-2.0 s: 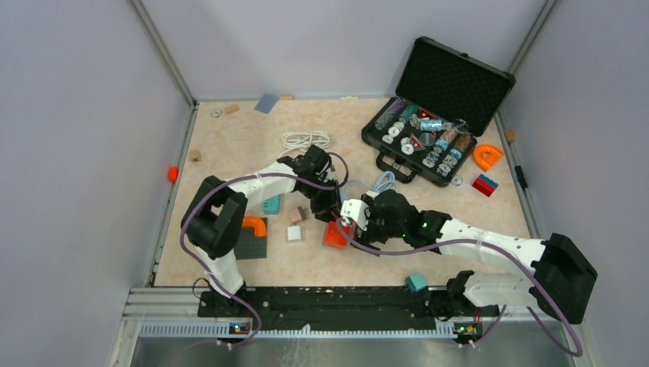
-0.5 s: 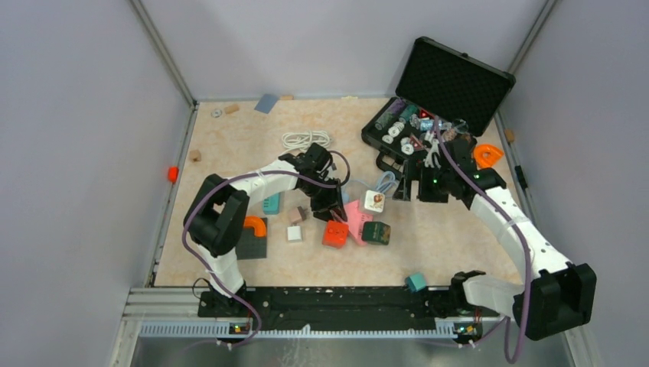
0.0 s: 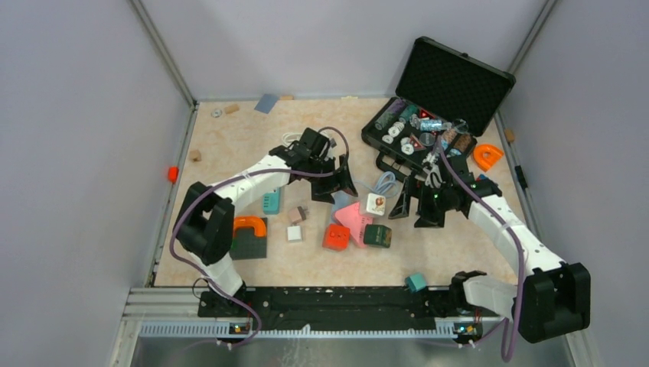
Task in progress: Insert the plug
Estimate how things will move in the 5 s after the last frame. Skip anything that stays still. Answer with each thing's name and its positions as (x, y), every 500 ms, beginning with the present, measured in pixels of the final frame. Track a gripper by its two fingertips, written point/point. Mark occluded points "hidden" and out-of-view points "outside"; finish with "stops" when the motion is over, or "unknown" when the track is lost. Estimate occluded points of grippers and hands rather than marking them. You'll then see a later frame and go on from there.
red cube socket: (337, 237) (337, 237) (337, 237) (336, 237) (333, 236) (328, 232) stops
dark green cube socket: (377, 236) (377, 236) (377, 236) (377, 236) (374, 236) (367, 235) (363, 234) (360, 234) stops
robot's left gripper: (336, 201)/(357, 194) (355, 218)/(377, 217) (362, 231)/(385, 234) (369, 233)/(382, 235) (370, 233)/(377, 233) (364, 233)/(369, 233) (359, 227)/(363, 226) (355, 230)/(358, 230) (352, 232)/(355, 232) (349, 234)/(350, 234) (348, 231)/(349, 231)
robot's right gripper: (391, 216)/(414, 224) (394, 222)/(415, 233) (395, 231)/(415, 244) (391, 233)/(406, 246) (383, 234)/(393, 243) (379, 237)/(386, 242) (370, 231)/(378, 237) (365, 237)/(370, 240) (364, 239)/(369, 241) (361, 241)/(367, 243) (356, 226)/(375, 228)

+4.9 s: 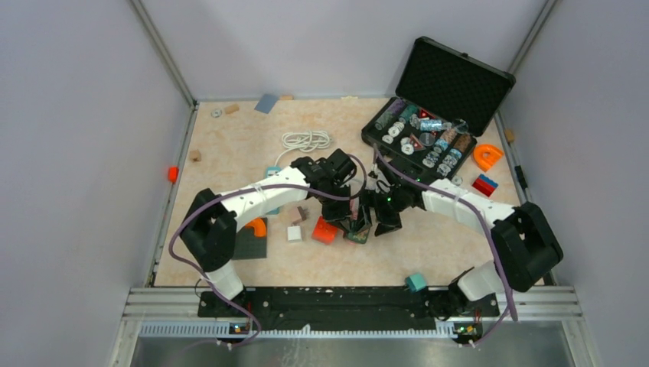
robot's left gripper: (348, 231)/(349, 231) (349, 231)/(349, 231) (347, 232)/(348, 232) (344, 233)/(355, 232) (338, 209)/(360, 211) (375, 215)/(394, 233) (397, 231)/(409, 256) (329, 187)/(351, 189) (314, 211)/(333, 208) (319, 212)/(329, 210) (324, 214)/(330, 212)
robot's right gripper: (355, 231)/(374, 233) (363, 221)/(373, 222) (364, 230)/(368, 230) (361, 234)/(375, 234) (368, 205)/(389, 206) (396, 222)/(417, 232) (396, 228)/(416, 239) (380, 226)/(399, 235) (373, 215)/(390, 224) (364, 206)/(380, 214) (355, 204)/(369, 210)

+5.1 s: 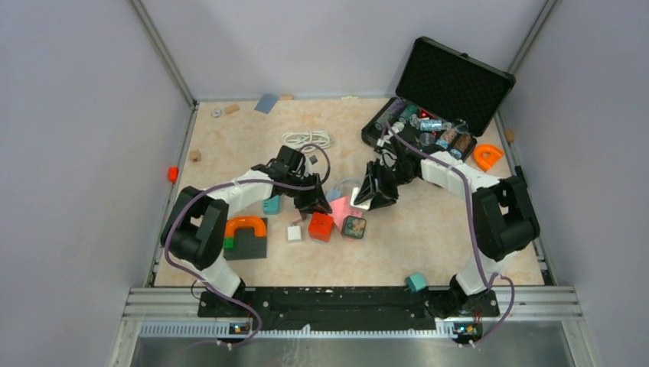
white cube socket with picture: (361, 199) (360, 198) (358, 197) (357, 196) (357, 195) (356, 193) (357, 195) (358, 195) (357, 193) (356, 191) (351, 188)
robot's left gripper: (324, 214)/(330, 212) (315, 216)/(331, 211) (320, 214)/(329, 212) (321, 216)/(327, 212) (322, 217)/(328, 213) (313, 216)/(326, 209) (307, 210)/(325, 202) (312, 202)/(327, 197) (317, 207)/(325, 203) stops
robot's right gripper: (356, 204)/(366, 208) (364, 212)/(367, 214) (360, 215)/(363, 216) (346, 205)/(361, 210) (349, 200)/(362, 209) (349, 191)/(364, 201) (355, 191)/(368, 203) (362, 200)/(372, 212) (361, 205)/(366, 213) (359, 203)/(362, 210) (365, 196)/(372, 204)

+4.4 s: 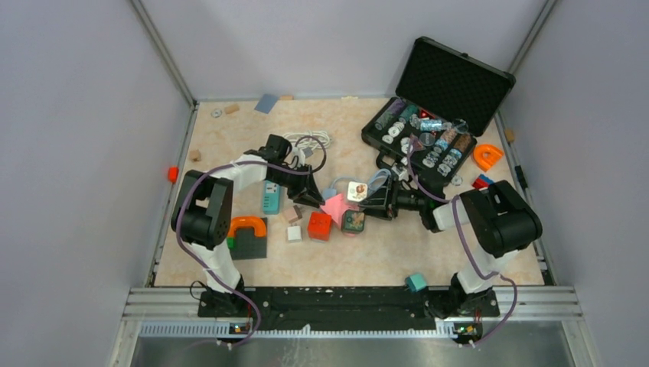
teal plug: (416, 282) (416, 282) (416, 282) (416, 282) (416, 282) (416, 282) (416, 282) (416, 282) (416, 282) (413, 271) (406, 237)
robot's left gripper: (320, 206)/(324, 204) (318, 204)/(321, 203) (318, 204)/(320, 203) (317, 205)/(321, 203) (313, 209)/(324, 206) (318, 211)/(324, 209) (320, 215)/(326, 212) (321, 217)/(327, 215) (322, 219)/(328, 216) (320, 219)/(331, 215) (311, 212)/(330, 209)
robot's right gripper: (359, 204)/(362, 211) (363, 197)/(370, 205) (362, 205)/(370, 214) (351, 205)/(355, 209) (352, 208)/(354, 209) (351, 207)/(355, 210) (369, 217)/(386, 223) (397, 245)/(419, 255) (405, 279)/(429, 289) (405, 282)/(422, 288) (398, 245)/(414, 250)

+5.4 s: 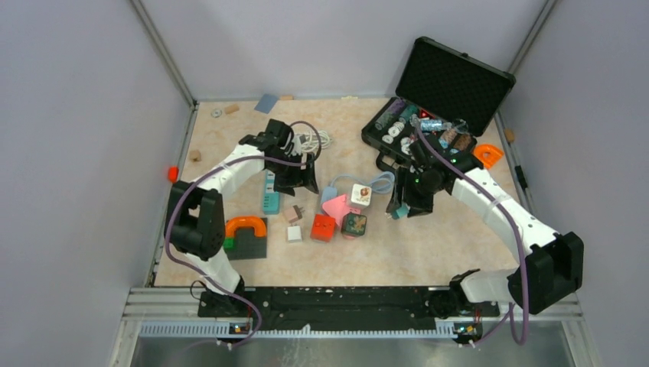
teal plug: (401, 211) (381, 187) (362, 177) (351, 182) (353, 173) (349, 164) (331, 166) (320, 168) (321, 168) (335, 172) (368, 183)
robot's left gripper: (297, 194)/(318, 192) (310, 183)/(328, 181) (327, 175)/(336, 172) (346, 186)/(352, 180) (354, 184)/(356, 181) (347, 173)/(352, 173) (324, 166)/(331, 175) (315, 163)/(322, 177) (317, 164)/(323, 178) (310, 156)/(326, 184) (288, 164)/(315, 177)
robot's right gripper: (390, 211)/(406, 214) (376, 192)/(390, 194) (361, 181)/(370, 176) (350, 192)/(356, 179) (350, 186)/(356, 172) (351, 177)/(366, 158) (353, 152)/(375, 154) (326, 163)/(339, 172) (318, 169)/(325, 174) (320, 172)/(324, 174) (362, 179)/(366, 183)

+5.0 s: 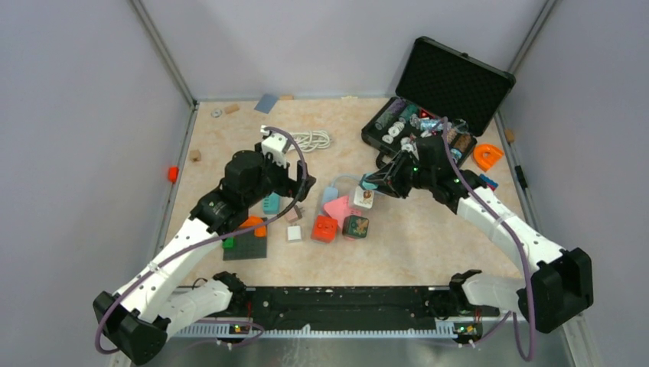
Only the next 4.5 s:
teal plug: (369, 183) (347, 206) (328, 226) (331, 225) (333, 225) (332, 226) (331, 225) (327, 224) (322, 223) (320, 222)
robot's left gripper: (287, 166)/(315, 179) (279, 185)/(307, 186) (270, 189)/(295, 180) (267, 188)/(293, 179) (267, 188)/(293, 179) (269, 188)/(294, 179) (269, 187)/(294, 179) (269, 188)/(295, 179) (268, 188)/(294, 179) (253, 193)/(281, 185)
robot's right gripper: (367, 181)/(370, 185) (344, 202)/(348, 206) (324, 225)/(329, 227) (331, 220)/(336, 222) (332, 224)/(337, 226) (330, 224)/(335, 226) (329, 223)/(335, 225) (326, 222)/(332, 224) (319, 221)/(326, 222) (319, 223)/(326, 223)

